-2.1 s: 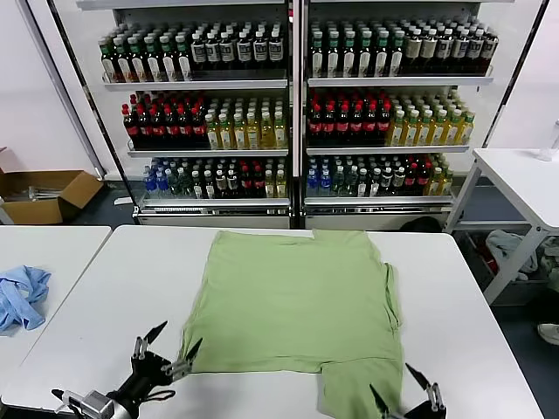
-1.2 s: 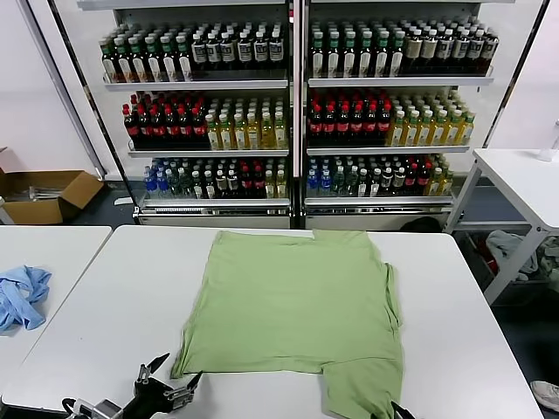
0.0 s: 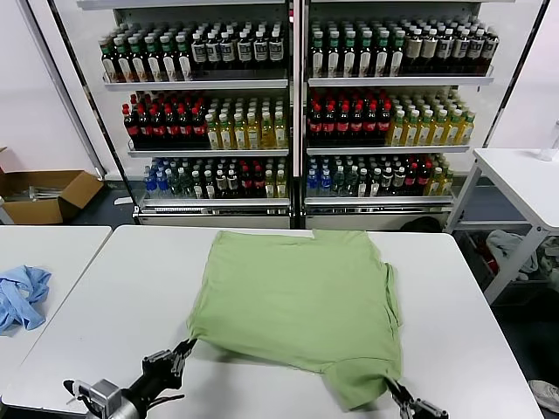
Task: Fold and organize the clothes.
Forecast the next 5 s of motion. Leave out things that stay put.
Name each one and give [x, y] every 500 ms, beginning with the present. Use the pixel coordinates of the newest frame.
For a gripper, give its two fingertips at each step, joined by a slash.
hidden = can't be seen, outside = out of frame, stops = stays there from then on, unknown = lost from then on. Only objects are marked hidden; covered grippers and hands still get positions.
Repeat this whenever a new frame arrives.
light green shirt: [301, 305] [300, 292] [299, 278] [299, 278] [300, 278] [301, 279] [299, 291] [296, 307] [293, 324] stops
robot's left gripper: [193, 336]/[195, 337] [201, 306]/[202, 306] [207, 277]/[210, 278] [188, 279]/[208, 285] [190, 302]/[215, 309] [202, 310]/[210, 312] [195, 332]/[197, 332] [169, 364]/[171, 365] [153, 347]/[173, 354] [159, 307]/[190, 320] [169, 275]/[196, 286]
robot's right gripper: [396, 366]/[393, 367] [402, 302]/[399, 302] [390, 267]/[383, 268] [409, 280]/[382, 285] [405, 318]/[384, 322] [394, 323]/[391, 324] [398, 336]/[395, 337] [402, 368]/[399, 368] [419, 332]/[394, 338] [412, 275]/[380, 282] [375, 242]/[349, 249]

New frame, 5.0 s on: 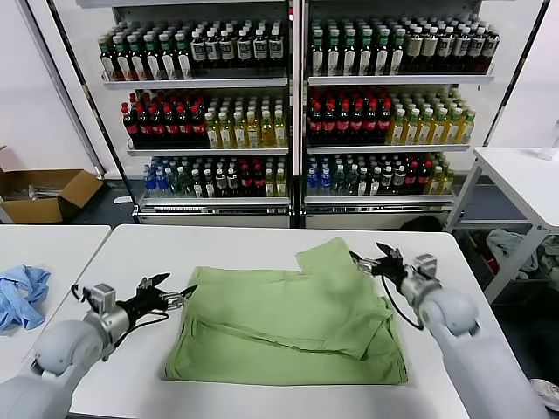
light green shirt: [293, 324] [293, 324] [293, 324] [293, 324] [293, 323] [292, 322] [290, 322] [288, 335] [290, 344] stops
robot's left gripper: [169, 275]/[196, 286] [179, 262]/[204, 271] [182, 267]/[206, 276] [194, 270]/[209, 276] [203, 272]/[205, 272] [199, 263]/[200, 263] [193, 269]/[194, 269] [187, 291]/[188, 292] [184, 327]/[187, 329] [162, 313]/[183, 322] [151, 327]/[186, 329]
robot's right gripper: [375, 242]/[349, 249] [362, 235]/[338, 243] [354, 236]/[331, 244] [345, 241]/[335, 245] [339, 237]/[338, 238] [341, 231]/[340, 231] [362, 244]/[360, 244] [374, 282]/[372, 283] [385, 314]/[379, 316] [447, 305]/[422, 307] [495, 308]/[459, 307]

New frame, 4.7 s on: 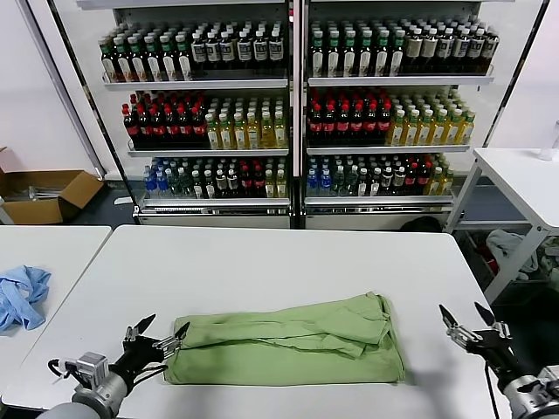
light green shirt: [291, 345] [291, 345] [291, 345] [271, 343] [209, 328] [209, 328] [222, 331] [229, 337] stops
robot's left gripper: [156, 316]/[186, 322] [152, 342]/[188, 341] [171, 353]/[191, 352] [173, 344]/[176, 344] [87, 288]/[90, 288] [154, 280]/[156, 280] [224, 297]/[226, 297] [256, 327]/[258, 328] [257, 311]/[276, 321] [190, 279]/[222, 288] [170, 311]/[200, 317]
robot's right gripper: [482, 307]/[447, 307] [499, 310]/[463, 308] [503, 311]/[467, 308] [503, 310]/[467, 306] [498, 307]/[462, 304] [495, 312]/[460, 309] [491, 317]/[456, 314] [488, 316]/[453, 313] [485, 316]/[451, 313] stops

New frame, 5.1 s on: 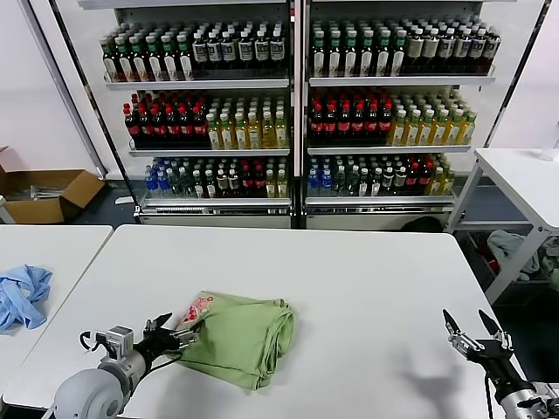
light green shirt: [231, 337] [232, 337] [229, 336] [157, 317] [115, 306] [162, 302] [227, 302] [252, 307] [259, 311] [260, 311] [268, 311]
robot's left gripper: [170, 313]/[201, 320] [182, 320]/[206, 326] [191, 321]/[197, 322] [109, 302]/[112, 301] [31, 269]/[35, 268] [179, 274]/[182, 274] [265, 285]/[268, 285] [270, 283]/[286, 283] [222, 263]/[253, 264] [178, 253]/[211, 254] [165, 253]/[199, 254]
robot's right gripper: [483, 315]/[448, 312] [483, 313]/[448, 310] [487, 311]/[453, 308] [489, 308]/[454, 305] [488, 308]/[453, 306] [495, 309]/[459, 307] [480, 304]/[444, 304] [430, 298]/[397, 302] [362, 301]/[334, 306] [318, 318]/[298, 325] [308, 318]/[304, 320]

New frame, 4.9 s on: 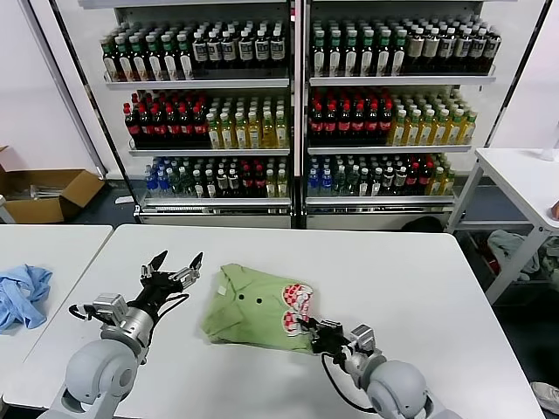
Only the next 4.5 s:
light green shirt: [261, 312] [295, 309] stops
robot's left gripper: [168, 252]/[202, 253] [168, 254]/[201, 254] [169, 257]/[202, 257] [168, 260]/[201, 260] [171, 260]/[203, 260] [170, 261]/[202, 260] [165, 258]/[198, 258] [163, 260]/[196, 260] [162, 267]/[197, 269] [148, 274]/[184, 279]
robot's right gripper: [306, 318]/[299, 322] [339, 309]/[336, 311] [360, 296]/[341, 306] [336, 289]/[308, 301] [320, 279]/[292, 291] [289, 287]/[262, 301] [305, 267]/[276, 280] [388, 269]/[356, 275] [456, 298]/[420, 299] [476, 318]/[438, 317]

